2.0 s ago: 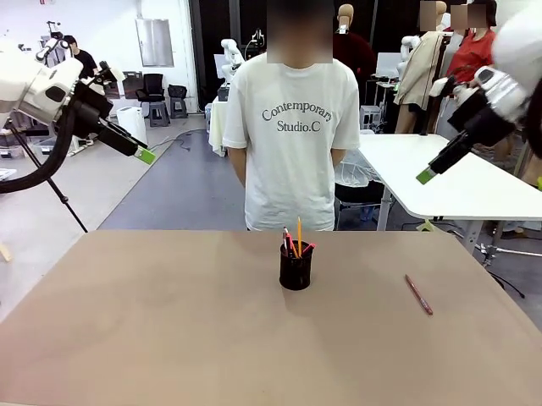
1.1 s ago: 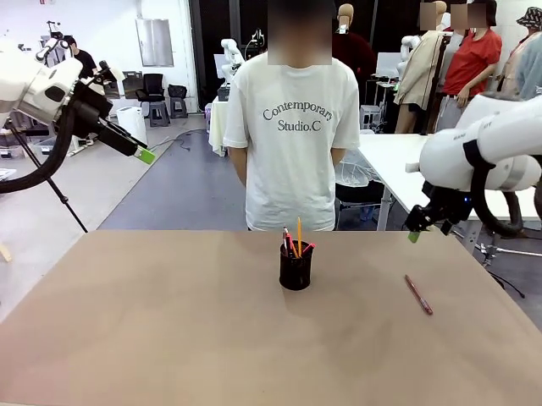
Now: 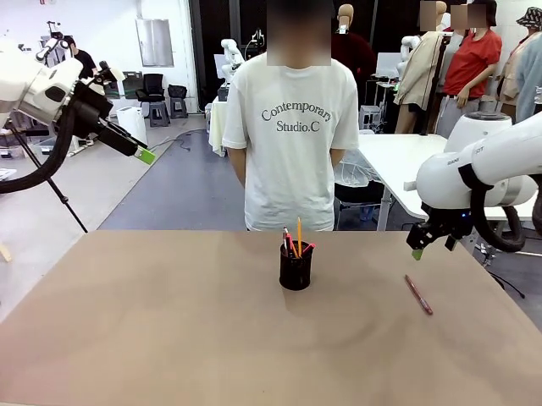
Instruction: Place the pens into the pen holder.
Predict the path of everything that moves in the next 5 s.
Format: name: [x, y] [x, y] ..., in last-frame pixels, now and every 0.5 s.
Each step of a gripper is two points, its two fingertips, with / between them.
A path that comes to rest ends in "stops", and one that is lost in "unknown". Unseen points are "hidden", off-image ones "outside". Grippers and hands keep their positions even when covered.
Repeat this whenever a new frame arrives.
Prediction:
reddish-brown pen: [418, 294] [418, 294] [418, 294] [418, 294] [418, 294] [418, 294] [418, 294] [418, 293] [411, 276] [400, 249] [389, 221]
robot's right gripper: [448, 251]/[416, 258] [433, 265]/[399, 272] [427, 275]/[395, 281] [432, 278]/[398, 282] [437, 285]/[402, 288] [428, 287]/[407, 289] [420, 288]/[415, 288] [419, 288]/[415, 288] [398, 265]/[395, 265] [364, 216]/[362, 215] [381, 207]/[380, 207]

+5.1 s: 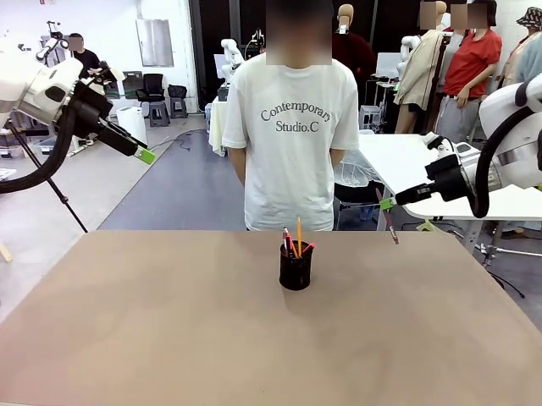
reddish-brown pen: [387, 216] [373, 211] [360, 207] [340, 208] [320, 209] [304, 212] [296, 219] [296, 226] [296, 237] [296, 247] [296, 256]
robot's right gripper: [382, 207]/[381, 207] [380, 208]/[379, 208] [356, 198]/[356, 198] [339, 194]/[339, 195] [314, 201]/[315, 202] [300, 204]/[301, 206] [293, 213]/[293, 214] [293, 217]/[293, 218] [294, 217]/[295, 219] [295, 217]/[296, 219] [295, 213]/[299, 222]

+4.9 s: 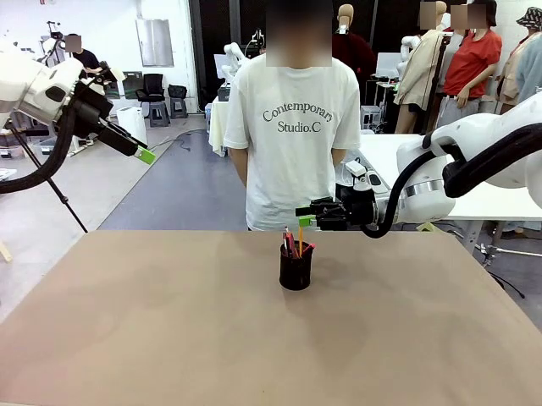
robot's right gripper: [295, 214]/[298, 222] [298, 210]/[304, 224] [299, 210]/[305, 223] [318, 204]/[323, 217] [349, 197]/[355, 210] [385, 175]/[385, 190] [409, 161]/[406, 172] [420, 142]/[420, 151] stops

